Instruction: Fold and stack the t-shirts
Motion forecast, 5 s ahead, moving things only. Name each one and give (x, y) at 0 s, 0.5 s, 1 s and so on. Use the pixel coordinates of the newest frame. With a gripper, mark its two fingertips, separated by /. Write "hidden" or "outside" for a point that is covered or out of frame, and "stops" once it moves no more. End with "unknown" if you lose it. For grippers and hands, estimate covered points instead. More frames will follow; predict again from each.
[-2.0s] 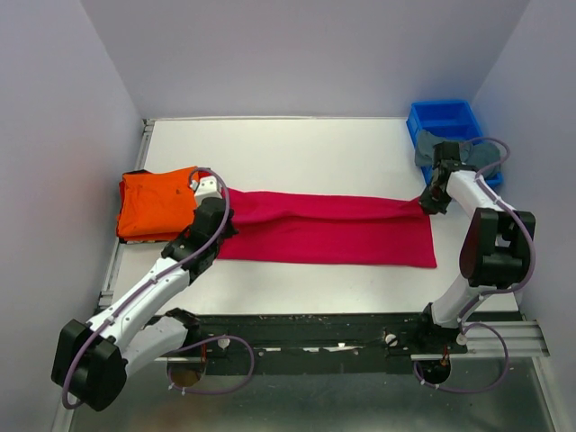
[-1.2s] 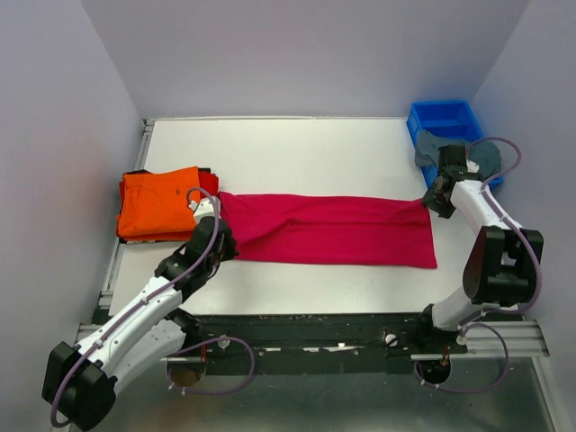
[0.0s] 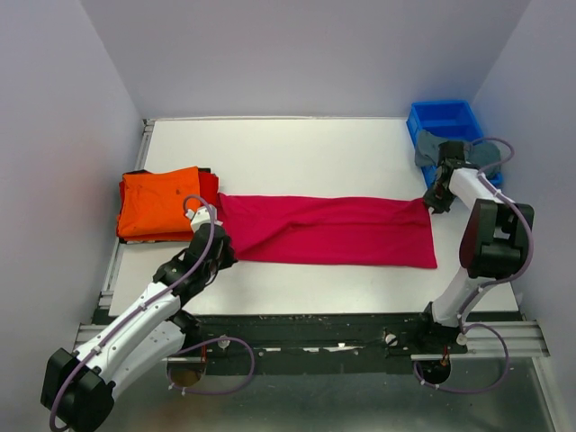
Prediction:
crimson pink t-shirt: (324, 230) (324, 230) (324, 230) (324, 230) (324, 229) (323, 223) (322, 216) (322, 222) (323, 228) stops
robot's left gripper: (233, 250)/(233, 250) (233, 248)/(233, 248) (233, 247)/(233, 247) (233, 244)/(233, 244) (231, 231)/(231, 231) (219, 168)/(219, 168) (227, 149)/(227, 149) (225, 165)/(225, 165) (221, 187)/(221, 187) (232, 195)/(232, 195) (233, 204)/(233, 204)
robot's right gripper: (429, 210)/(432, 212) (417, 216)/(425, 224) (422, 218)/(426, 228) (421, 218)/(423, 227) (424, 217)/(424, 217) (430, 185)/(430, 185) (427, 168)/(427, 168) (423, 187)/(423, 187) (425, 201)/(425, 201) (434, 202)/(434, 202) (431, 215)/(431, 215)

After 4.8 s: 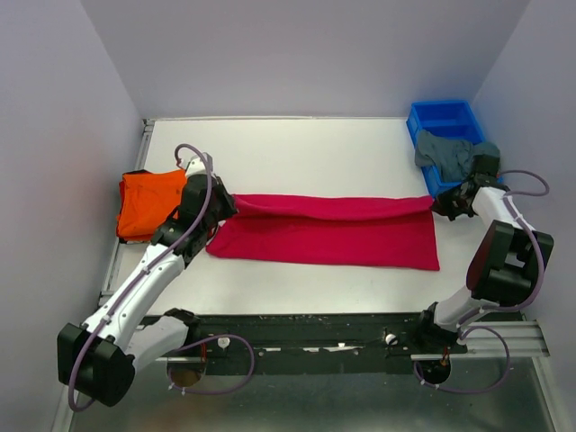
robot's left gripper: (233, 198)/(233, 198) (233, 222)/(233, 222) (230, 220)/(230, 220) (236, 240)/(236, 240) (243, 263)/(243, 263) (226, 243)/(244, 235) (231, 210)/(239, 205) (236, 208)/(243, 203) (235, 206)/(243, 201) (231, 205)/(242, 198) (242, 211)/(242, 211)
robot's right gripper: (433, 209)/(433, 209) (429, 223)/(429, 223) (433, 228)/(433, 228) (430, 207)/(439, 219) (351, 196)/(363, 201) (282, 187)/(292, 188) (264, 207)/(272, 207) (260, 221)/(267, 221) (281, 248)/(288, 247) (291, 248)/(298, 245) (318, 231)/(318, 231)

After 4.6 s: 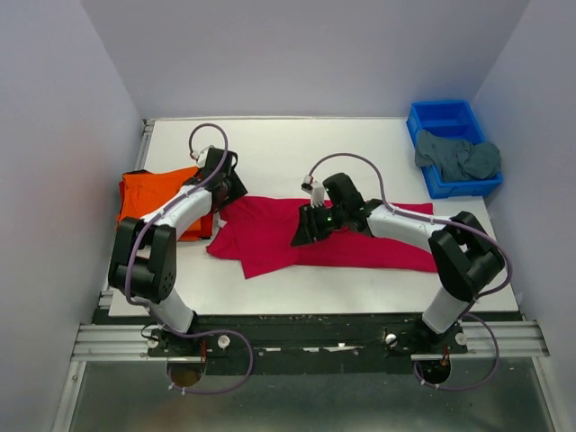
crimson pink t-shirt: (324, 234) (324, 234) (324, 233) (318, 233) (313, 235) (313, 230) (302, 230) stops
robot's left gripper: (230, 200)/(243, 193) (242, 222)/(242, 222) (246, 226)/(246, 226) (261, 200)/(261, 200) (290, 158)/(290, 158) (301, 153)/(301, 153) (303, 151)/(303, 151) (283, 150)/(302, 145) (267, 229)/(287, 226) (258, 277)/(273, 273) (259, 310)/(270, 307)
robot's right gripper: (291, 244)/(298, 242) (331, 232)/(331, 232) (357, 255)/(357, 255) (330, 261)/(330, 261) (307, 238)/(307, 238) (342, 275)/(342, 275) (326, 280)/(326, 280) (342, 292)/(348, 292) (345, 312)/(353, 312) (342, 318)/(347, 318) (341, 318)/(341, 318)

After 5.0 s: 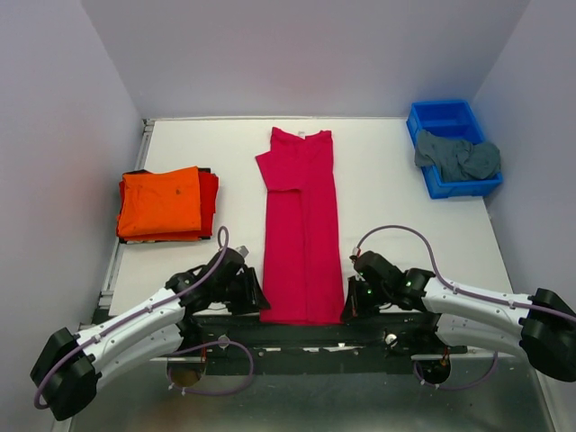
crimson pink t-shirt: (301, 229) (301, 229) (301, 219) (301, 204) (301, 194) (301, 191) (301, 189) (301, 188) (301, 188) (301, 188) (299, 193)
robot's left gripper: (259, 311)/(270, 307) (263, 319)/(266, 318) (279, 290)/(279, 290) (270, 235)/(270, 235) (274, 204)/(274, 204) (273, 190)/(273, 190) (262, 195)/(277, 184) (262, 232)/(276, 227) (261, 239)/(272, 235) (264, 241)/(270, 239) (267, 244)/(267, 244)
robot's right gripper: (341, 318)/(341, 318) (341, 318)/(341, 318) (336, 288)/(336, 288) (342, 231)/(342, 231) (337, 201)/(337, 201) (336, 187)/(336, 187) (336, 194)/(349, 198) (338, 240)/(345, 241) (337, 241)/(337, 241) stops

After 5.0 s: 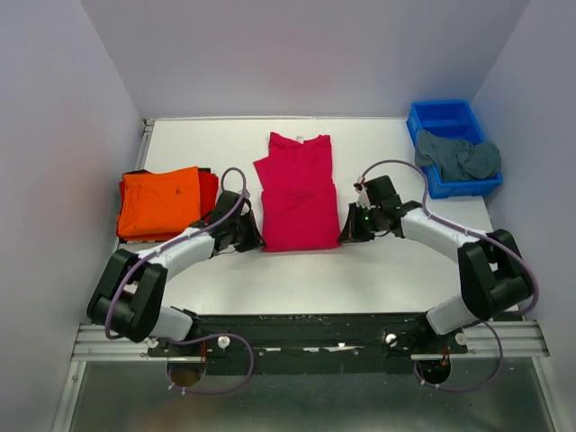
crimson pink t-shirt: (299, 193) (306, 211) (309, 204) (310, 195) (305, 183) (305, 183) (307, 199) (310, 223) (311, 229) stops
robot's left gripper: (267, 245)/(267, 245) (265, 250)/(265, 250) (269, 219)/(269, 219) (273, 167)/(273, 167) (268, 161)/(284, 151) (269, 162)/(281, 155) (273, 186)/(278, 183) (271, 220)/(280, 216) (272, 193)/(280, 190) (273, 204)/(279, 201) (278, 198)/(278, 198)
robot's right gripper: (339, 240)/(339, 240) (353, 244)/(353, 244) (356, 209)/(356, 209) (357, 168)/(357, 168) (342, 163)/(360, 172) (338, 168)/(350, 174) (334, 192)/(338, 194) (336, 212)/(348, 216) (341, 194)/(349, 197) (342, 200)/(344, 201) (344, 199)/(344, 199)

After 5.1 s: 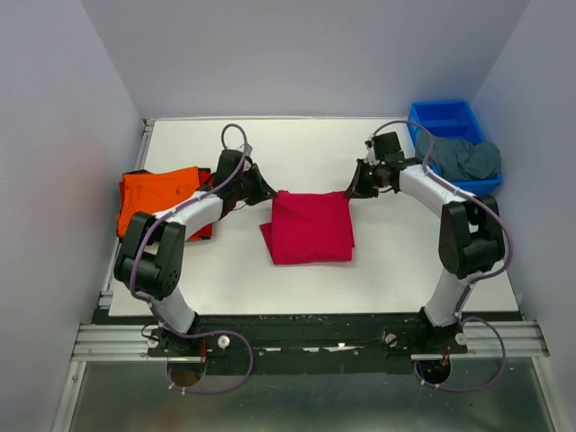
crimson pink t-shirt: (311, 228) (306, 233) (304, 242) (301, 252) (297, 265) (297, 266) (306, 248) (317, 226) stops
robot's left gripper: (276, 194)/(276, 194) (262, 203)/(262, 203) (263, 250)/(263, 250) (245, 300)/(261, 293) (244, 255)/(270, 248) (249, 217)/(268, 210) (278, 201)/(278, 201) (270, 176)/(281, 170) (280, 165)/(284, 163) (292, 169)/(295, 168) (293, 165)/(296, 164)
robot's right gripper: (345, 196)/(345, 196) (350, 209)/(350, 209) (351, 263)/(351, 263) (350, 295)/(364, 302) (349, 250)/(363, 254) (334, 218)/(346, 223) (336, 212)/(336, 212) (343, 172)/(356, 177) (316, 234)/(316, 234) (298, 250)/(298, 250) (299, 253)/(299, 253)

